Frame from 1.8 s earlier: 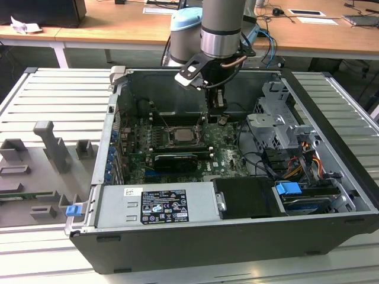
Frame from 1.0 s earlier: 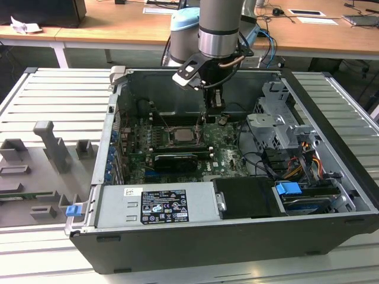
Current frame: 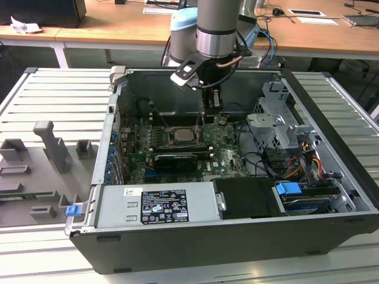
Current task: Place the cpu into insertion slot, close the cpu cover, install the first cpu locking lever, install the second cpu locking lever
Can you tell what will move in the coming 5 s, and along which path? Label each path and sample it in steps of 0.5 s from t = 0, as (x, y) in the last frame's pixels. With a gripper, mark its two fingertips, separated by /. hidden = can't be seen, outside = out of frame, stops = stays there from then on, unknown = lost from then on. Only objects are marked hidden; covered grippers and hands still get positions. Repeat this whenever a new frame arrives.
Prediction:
metal cpu cover: (200, 125) (199, 125) (198, 125) (194, 128) (185, 136) stops
gripper: (209, 124)/(209, 124) (208, 124)/(208, 124) (207, 124)/(207, 124) (206, 125)/(206, 124) (206, 125)/(205, 124) (205, 125)/(205, 124) (204, 125)/(204, 124) (203, 125)/(203, 124) (201, 125)/(201, 125) (198, 125)/(198, 125) (196, 125)/(196, 125)

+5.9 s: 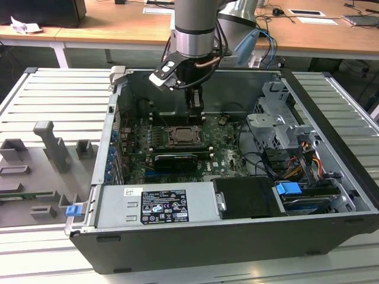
gripper: (192, 125)/(192, 125) (190, 125)/(190, 125) (188, 125)/(188, 125) (185, 125)/(185, 125) (183, 125)/(183, 125) (183, 125)/(183, 125) (183, 125)/(182, 125) (183, 124)/(183, 124) (183, 122)/(183, 122) (183, 120)/(183, 120) (183, 118)/(183, 118)

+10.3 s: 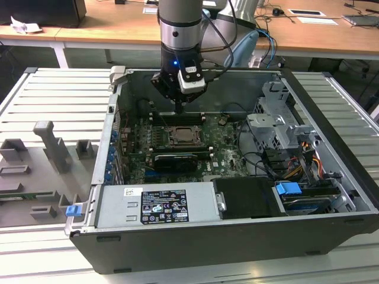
gripper: (179, 114)/(179, 114) (178, 114)/(178, 114) (178, 114)/(178, 114) (178, 114)/(177, 114) (177, 114)/(177, 114) (177, 114)/(177, 114) (173, 114)/(173, 114) (173, 115)/(173, 115) (173, 115)/(173, 115) (171, 115)/(171, 115) (168, 115)/(167, 115)

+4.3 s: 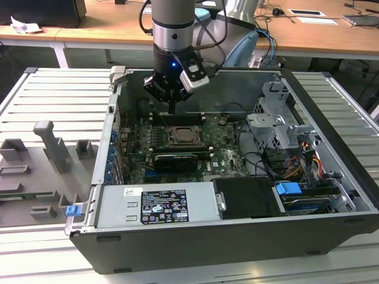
gripper: (172, 115)/(172, 115) (169, 115)/(169, 115) (163, 115)/(162, 115) (158, 115)/(158, 115) (154, 116)/(154, 116) (152, 116)/(151, 116) (151, 115)/(151, 115) (153, 115)/(153, 115) (157, 115)/(157, 115) (161, 115)/(160, 115) (166, 115)/(165, 115)

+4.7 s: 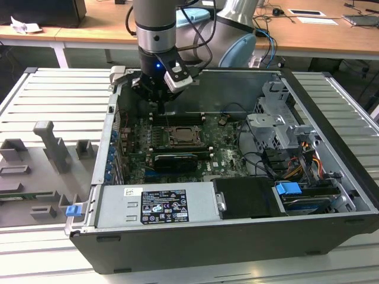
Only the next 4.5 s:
thin metal cpu locking lever: (166, 117) (170, 118) (173, 119) (176, 120) (180, 121) stops
gripper: (162, 115)/(162, 115) (168, 115)/(168, 115) (175, 115)/(175, 116) (176, 115)/(176, 115) (176, 117)/(176, 117) (176, 117)/(176, 117) (178, 118)/(178, 118) (180, 119)/(179, 119) stops

